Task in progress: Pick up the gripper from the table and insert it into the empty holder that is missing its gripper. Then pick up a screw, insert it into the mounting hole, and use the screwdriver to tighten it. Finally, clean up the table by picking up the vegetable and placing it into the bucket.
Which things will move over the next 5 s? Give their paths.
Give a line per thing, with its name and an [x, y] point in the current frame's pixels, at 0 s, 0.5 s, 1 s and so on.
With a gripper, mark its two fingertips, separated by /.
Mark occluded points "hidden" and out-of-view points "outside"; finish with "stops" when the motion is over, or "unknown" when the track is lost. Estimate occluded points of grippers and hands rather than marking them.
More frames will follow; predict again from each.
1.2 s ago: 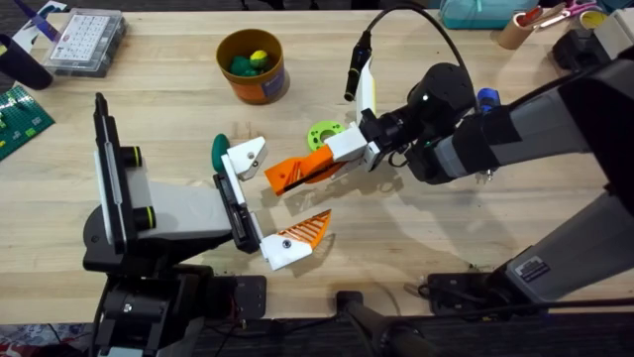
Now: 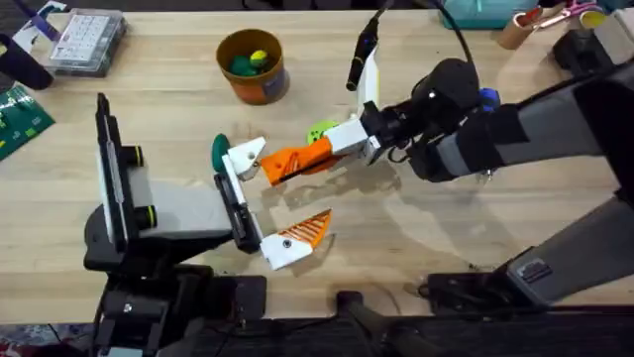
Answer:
orange gripper finger: [289, 164] [287, 159] [284, 158] [281, 158] [278, 158] [272, 156] [266, 154] stops
left gripper: [331, 208]/[265, 140] [331, 210]/[265, 142] [331, 209]/[265, 143] [331, 208]/[265, 142] [331, 207]/[265, 142] [328, 201]/[260, 139] [325, 194]/[254, 136] [324, 192]/[253, 135] [323, 191]/[253, 135] [324, 191]/[253, 135] [324, 192]/[258, 135]
right gripper: [295, 159]/[301, 173] [295, 155]/[300, 168] [292, 153]/[297, 167] [288, 153]/[293, 167] [284, 152]/[289, 167] [273, 150]/[279, 165] [262, 147]/[270, 162] stops

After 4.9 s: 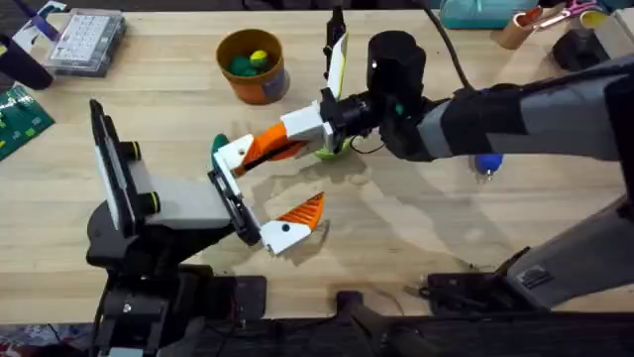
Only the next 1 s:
left gripper: [324, 191]/[253, 135] [326, 196]/[279, 136] [327, 200]/[305, 137]

